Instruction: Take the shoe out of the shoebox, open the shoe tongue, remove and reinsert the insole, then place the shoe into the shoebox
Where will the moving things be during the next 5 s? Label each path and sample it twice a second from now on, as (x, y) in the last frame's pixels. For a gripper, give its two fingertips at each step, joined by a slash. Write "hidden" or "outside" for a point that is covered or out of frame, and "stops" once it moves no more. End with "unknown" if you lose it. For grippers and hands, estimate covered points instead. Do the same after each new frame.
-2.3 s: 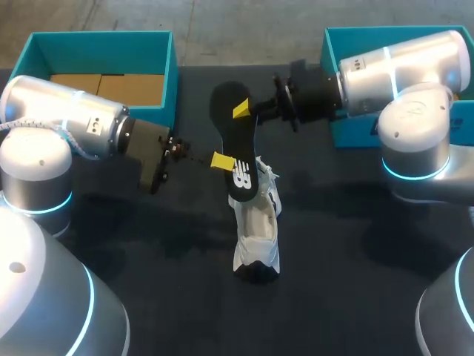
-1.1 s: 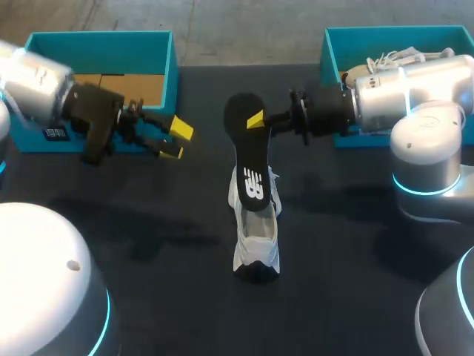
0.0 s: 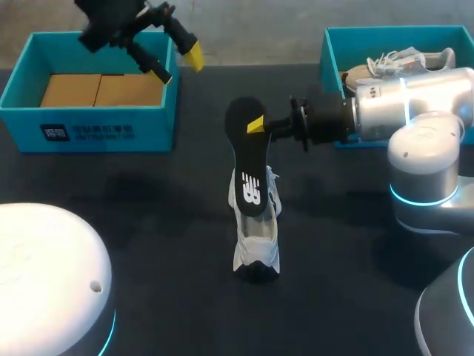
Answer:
robot's left gripper: (200, 66)/(170, 80) (218, 76)/(181, 84) (234, 73)/(193, 73) (253, 73)/(210, 70) (231, 72)/(194, 75) (199, 76)/(174, 90) (186, 81)/(171, 105) (181, 82)/(173, 111) (174, 89)/(172, 120) (169, 92)/(170, 119) (174, 97)/(179, 127)

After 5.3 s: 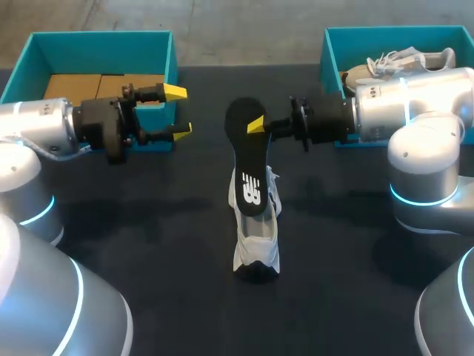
black insole with white logo: (249, 153) (244, 150) (239, 150) (237, 151) (238, 151) (238, 151) (237, 151) (236, 151) (232, 151) (217, 161) (209, 171)
robot's left gripper: (187, 95)/(191, 126) (201, 102)/(205, 133) (208, 106)/(211, 130) (220, 119)/(222, 133) (227, 122)/(228, 131) (230, 124)/(230, 130) (231, 127)/(231, 129) (231, 126)/(231, 128) (225, 125)/(225, 127) (209, 133)/(209, 135) (204, 145)/(204, 148)
robot's right gripper: (248, 130)/(249, 132) (244, 125)/(244, 127) (238, 128)/(238, 129) (237, 129)/(237, 130) (237, 128)/(237, 130) (237, 128)/(237, 130) (237, 128)/(237, 130) (236, 125)/(238, 133) (245, 113)/(254, 142) (272, 122)/(285, 151) (291, 145)/(309, 173)

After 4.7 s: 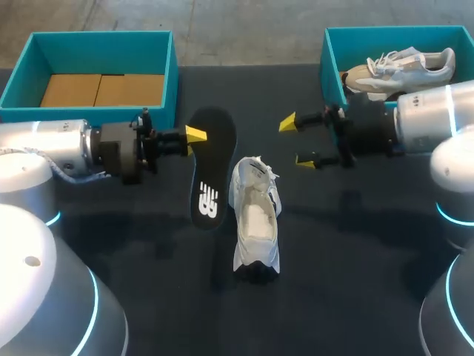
black insole with white logo: (211, 165) (207, 176) (207, 188) (206, 185) (207, 186) (208, 194) (217, 199) (225, 205) (227, 209) (229, 213) (230, 216)
robot's left gripper: (206, 137)/(206, 139) (203, 147)/(204, 150) (206, 157)/(206, 159) (206, 157)/(206, 160) (209, 160)/(209, 163) (214, 177)/(214, 180) (225, 186)/(225, 189) (231, 195)/(231, 198) (233, 202)/(233, 205) (234, 207)/(235, 210) (237, 209)/(237, 212)
robot's right gripper: (281, 129)/(296, 158) (295, 157)/(313, 185) (298, 170)/(316, 198) (298, 170)/(316, 198) (296, 173)/(314, 201) (290, 201)/(306, 231) (278, 229)/(297, 255) (268, 241)/(289, 266) (259, 244)/(282, 269) (252, 245)/(274, 270) (251, 243)/(273, 268)

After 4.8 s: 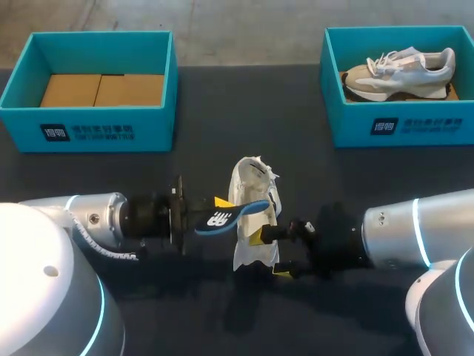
black insole with white logo: (230, 215) (230, 220) (230, 227) (231, 232) (237, 237) (241, 239) (242, 239) (241, 238) stops
robot's left gripper: (237, 208)/(237, 211) (238, 213)/(238, 215) (239, 216)/(239, 218) (238, 217)/(238, 219) (244, 220)/(244, 223) (245, 225)/(245, 228) (246, 224)/(246, 227) (248, 223)/(248, 226) (244, 221)/(244, 224) (241, 220)/(241, 223) (246, 221)/(246, 224)

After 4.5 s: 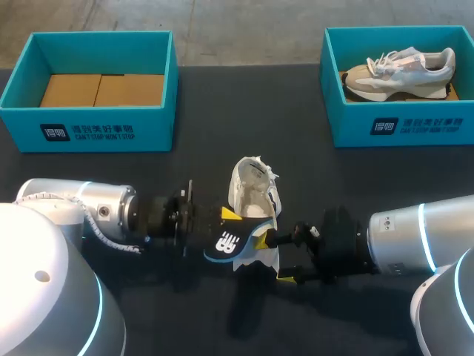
black insole with white logo: (236, 237) (239, 237) (243, 237) (245, 236) (247, 235) (249, 232) (252, 230) (254, 226) (255, 222) stops
robot's left gripper: (241, 220)/(241, 223) (246, 221)/(246, 224) (247, 222)/(247, 224) (247, 222)/(247, 224) (248, 223)/(248, 225) (248, 224)/(248, 227) (249, 222)/(249, 224) stops

